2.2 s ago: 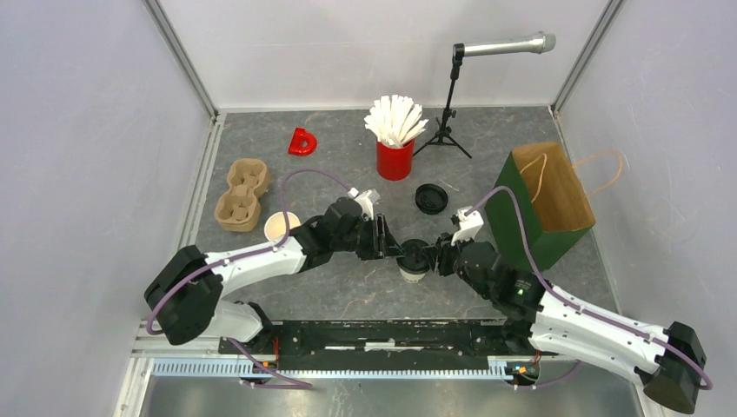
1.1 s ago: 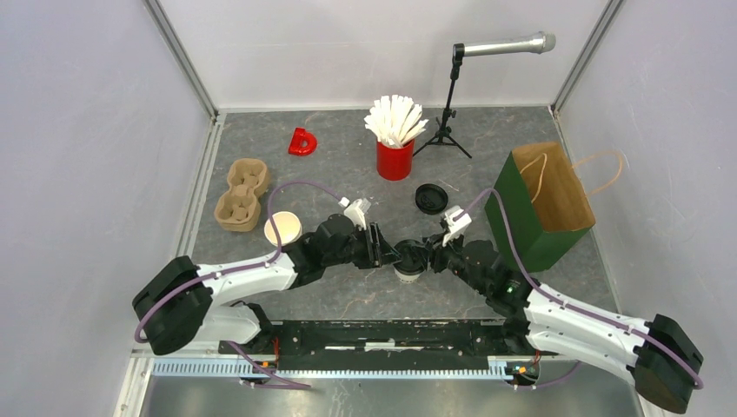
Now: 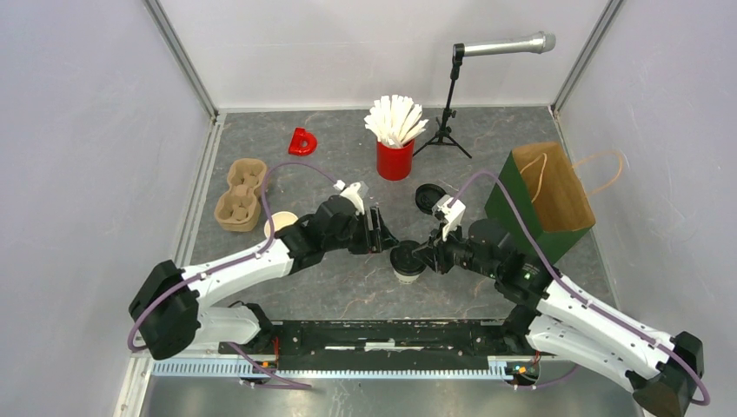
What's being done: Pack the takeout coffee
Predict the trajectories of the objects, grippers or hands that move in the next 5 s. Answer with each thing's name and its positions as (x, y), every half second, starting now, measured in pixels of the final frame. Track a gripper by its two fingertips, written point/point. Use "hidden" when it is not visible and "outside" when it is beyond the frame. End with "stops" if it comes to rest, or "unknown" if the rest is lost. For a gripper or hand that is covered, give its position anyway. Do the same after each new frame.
robot's left gripper: (379, 243)/(397, 242) (386, 247)/(401, 246) (390, 245)/(403, 245) (392, 244)/(406, 243) (391, 226)/(408, 226) (385, 251)/(399, 250) (388, 250)/(405, 248) (398, 263)/(413, 259) (400, 263)/(410, 259) (402, 262)/(411, 258) (395, 264)/(405, 260)
robot's right gripper: (412, 253)/(415, 250) (406, 261)/(409, 259) (408, 260)/(410, 258) (407, 259)/(412, 253) (411, 238)/(425, 225) (408, 254)/(413, 248) (410, 246)/(430, 227) (414, 242)/(430, 228) (413, 243)/(427, 233) (416, 243)/(429, 234) (405, 244)/(416, 231)

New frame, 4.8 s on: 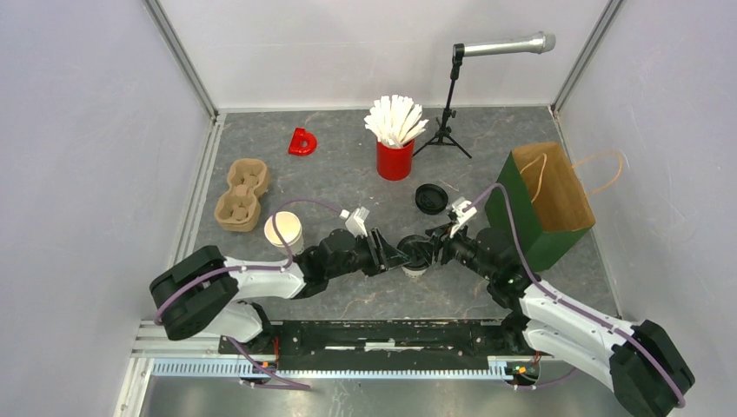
white paper cup with black lettering: (416, 257) (396, 276) (388, 283) (388, 283) (388, 283) (387, 283) (388, 284) (389, 284) (390, 284) (389, 281) (390, 269)
black plastic lid: (416, 251) (403, 261) (396, 265) (396, 265) (396, 265) (396, 265) (396, 264) (396, 264) (396, 263) (393, 259) (396, 248)
robot's left gripper: (401, 262)/(409, 259) (389, 250)/(405, 247) (367, 252)/(385, 250) (362, 265)/(381, 264) (359, 267)/(378, 264) (360, 271)/(379, 270) (366, 283)/(378, 282) (374, 284)/(380, 282) (360, 266)/(369, 263) (355, 262)/(366, 258) (350, 235)/(364, 231)
robot's right gripper: (412, 244)/(424, 234) (399, 245)/(411, 228) (401, 248)/(413, 228) (403, 268)/(411, 244) (404, 270)/(414, 244) (404, 277)/(423, 270) (396, 284)/(417, 286) (389, 280)/(409, 282) (388, 280)/(406, 282) (385, 279)/(402, 277) (388, 271)/(406, 257)

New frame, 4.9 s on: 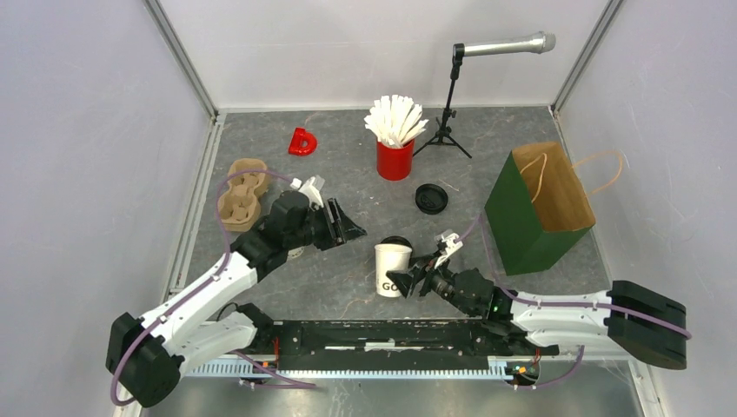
white paper cup with black lettering: (391, 270) (378, 264) (363, 271) (360, 276) (357, 265) (355, 254) (353, 246) (358, 248) (367, 250) (396, 256) (398, 256)
black plastic lid: (396, 248) (396, 250) (395, 251) (395, 251) (395, 251) (394, 251) (395, 251) (409, 238) (441, 204) (441, 203) (464, 197)
robot's left gripper: (352, 237)/(365, 233) (334, 227)/(351, 224) (326, 247)/(342, 244) (330, 254)/(347, 252) (338, 262)/(348, 261) (348, 245)/(348, 245) (347, 230)/(347, 230) (357, 231)/(357, 231) (388, 250)/(393, 252) (377, 234)/(399, 241) (392, 243)/(420, 255)
robot's right gripper: (387, 272)/(405, 260) (376, 279)/(389, 253) (361, 285)/(371, 255) (371, 286)/(383, 255) (385, 265)/(409, 245) (402, 243)/(414, 237) (405, 245)/(415, 240) (420, 221)/(420, 221) (461, 194)/(461, 194) (459, 194)/(459, 194) (483, 192)/(483, 192)

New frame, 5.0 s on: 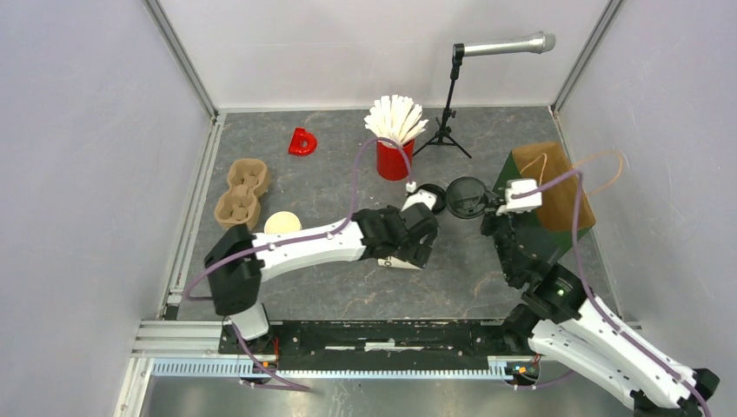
white paper cup with black lettering: (398, 256) (394, 260) (388, 272) (388, 275) (390, 278) (397, 274) (394, 254) (403, 252) stops
black plastic lid: (466, 197) (494, 196) (467, 209) (494, 203) (512, 201) (494, 205) (451, 220) (436, 229) (421, 237) (410, 240) (407, 244)
robot's left gripper: (394, 243)/(421, 255) (410, 236)/(411, 237) (392, 221)/(400, 224) (404, 252)/(423, 261) (398, 259)/(410, 267) (400, 244)/(400, 244) (383, 236)/(383, 236) (382, 231)/(396, 235) (394, 242)/(397, 260) (399, 256)/(394, 273) (401, 262)/(401, 262)
robot's right gripper: (486, 191)/(486, 191) (517, 191)/(517, 191) (486, 202)/(486, 202) (524, 192)/(524, 192) (536, 196)/(536, 196) (508, 200)/(508, 200) (467, 210)/(467, 210) (453, 216)/(453, 216) (433, 225)/(433, 225) (422, 228)/(422, 228) (418, 231)/(418, 231)

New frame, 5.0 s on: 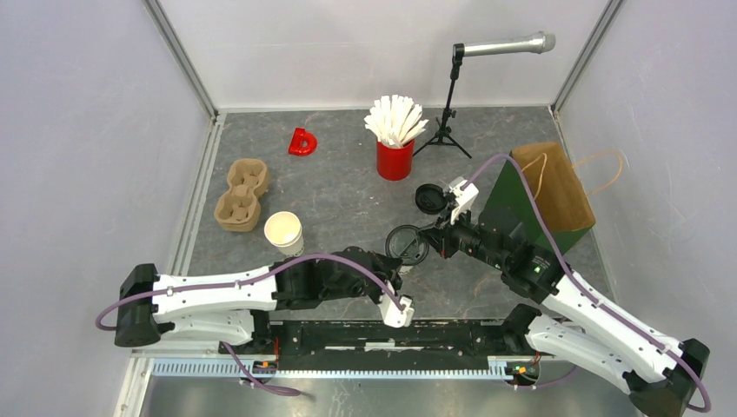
black plastic lid: (407, 244) (402, 232) (407, 232) (412, 232) (415, 233) (419, 234) (417, 231) stops
robot's left gripper: (401, 261)/(401, 261) (390, 234)/(390, 234) (410, 232)/(410, 232) (418, 237)/(418, 237) (418, 238)/(418, 238) (420, 236)/(420, 236) (416, 234)/(416, 234) (416, 232)/(416, 232) (415, 232)/(415, 232) (416, 232)/(416, 232) (410, 227)/(419, 233)
robot's right gripper: (418, 231)/(418, 231) (413, 233)/(437, 202) (407, 246)/(428, 207) (409, 251)/(428, 212) (407, 252)/(425, 213) stops

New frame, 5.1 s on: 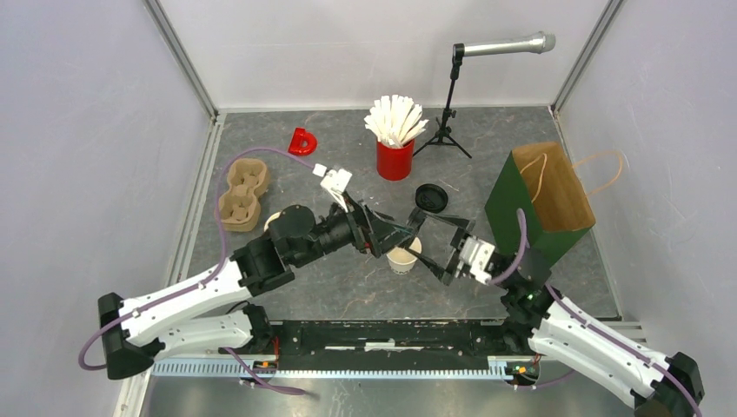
black plastic lid: (413, 226) (412, 219) (411, 239) (403, 243) stops
robot's left gripper: (393, 217)/(412, 227) (351, 212)/(371, 211) (365, 236)/(378, 232) (365, 237)/(379, 232) (366, 239)/(378, 234) (366, 241)/(379, 236) (365, 242)/(379, 236) (366, 243)/(379, 237) (370, 243)/(383, 238) (380, 238)/(391, 237) (388, 243)/(397, 243)
robot's right gripper: (405, 246)/(420, 213) (405, 238)/(420, 212) (407, 254)/(423, 229) (398, 254)/(414, 229) (398, 255)/(414, 230) (396, 255)/(412, 230) (395, 258)/(411, 232) (395, 259)/(411, 232) (402, 246)/(421, 223) (409, 238)/(426, 226) (413, 244)/(425, 236)

